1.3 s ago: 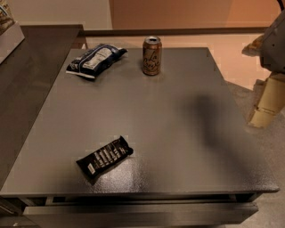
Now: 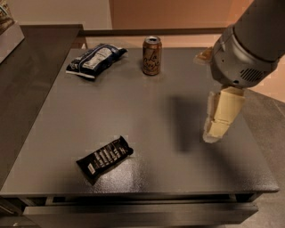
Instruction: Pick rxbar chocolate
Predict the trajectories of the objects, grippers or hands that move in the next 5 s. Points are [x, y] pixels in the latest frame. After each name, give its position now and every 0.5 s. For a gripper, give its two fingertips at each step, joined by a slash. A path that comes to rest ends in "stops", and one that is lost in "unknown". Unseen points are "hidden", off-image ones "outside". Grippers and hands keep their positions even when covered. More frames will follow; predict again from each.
black RXBAR chocolate bar: [105, 159] [105, 159] [105, 159] [105, 159] [105, 159] [105, 159] [105, 159] [104, 159] [104, 157] [107, 146] [110, 130]
robot gripper: [208, 139]/[196, 60] [185, 147]/[169, 71] [165, 157]/[144, 84] [153, 167]/[127, 98] [142, 178]/[113, 110] [134, 179]/[107, 118] [127, 179]/[102, 126] [120, 171]/[105, 138] [115, 164]/[106, 142] [117, 152]/[108, 131] [121, 135]/[113, 114]

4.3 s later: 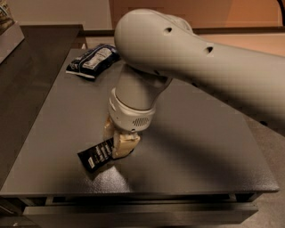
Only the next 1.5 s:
black RXBAR chocolate bar: [106, 152] [109, 135] [113, 110] [116, 90]
robot gripper: [116, 157]/[107, 137] [120, 140]/[112, 120] [125, 115]/[117, 94] [129, 95]/[121, 75]

